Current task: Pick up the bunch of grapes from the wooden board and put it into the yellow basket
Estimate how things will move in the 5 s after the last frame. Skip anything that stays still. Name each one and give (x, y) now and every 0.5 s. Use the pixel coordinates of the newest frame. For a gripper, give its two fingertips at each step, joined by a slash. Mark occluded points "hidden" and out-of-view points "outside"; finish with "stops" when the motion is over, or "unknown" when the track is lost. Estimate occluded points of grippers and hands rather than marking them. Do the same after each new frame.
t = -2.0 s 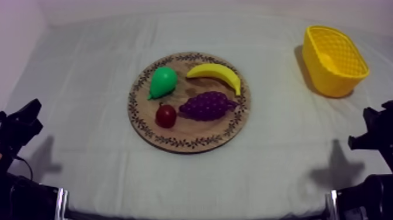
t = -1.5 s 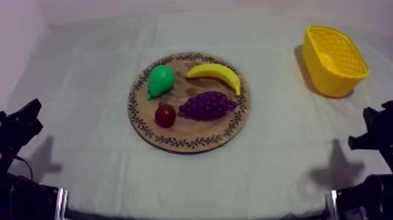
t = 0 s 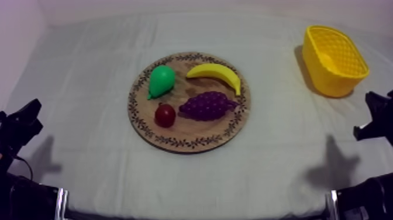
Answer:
robot's right gripper: (373, 96)/(373, 96) (369, 40)/(369, 40) outside outside outside (225, 12)/(226, 12) (211, 37)/(213, 30) (209, 57)/(220, 17) (213, 86)/(221, 48) (211, 106)/(217, 74) (207, 115)/(214, 83)

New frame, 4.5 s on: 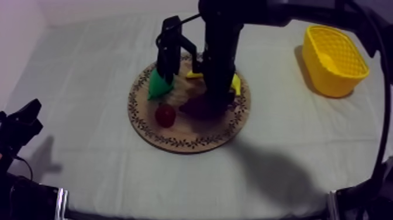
purple bunch of grapes: (208, 106) (208, 106) (212, 90) (218, 72) (253, 31) (307, 1) (339, 4) (356, 12) (347, 33) (338, 52) (331, 60)
robot's right gripper: (211, 106)/(217, 74) (207, 115)/(214, 83) (207, 114)/(212, 90) (212, 95)/(219, 70) (248, 35)/(259, 11) outside outside (345, 11)/(367, 13) (337, 38)/(358, 37) (326, 51)/(345, 51) (329, 45)/(353, 45)

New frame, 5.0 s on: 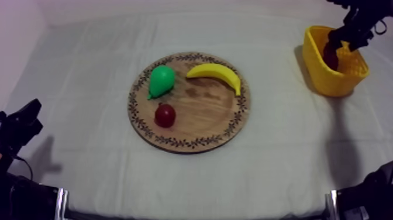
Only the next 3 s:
robot's right gripper: (329, 45)/(353, 45) (350, 30)/(373, 31) (366, 39)/(389, 39) (369, 65)/(389, 63) (364, 105)/(378, 103) (372, 112)/(373, 112) (372, 112)/(373, 112)

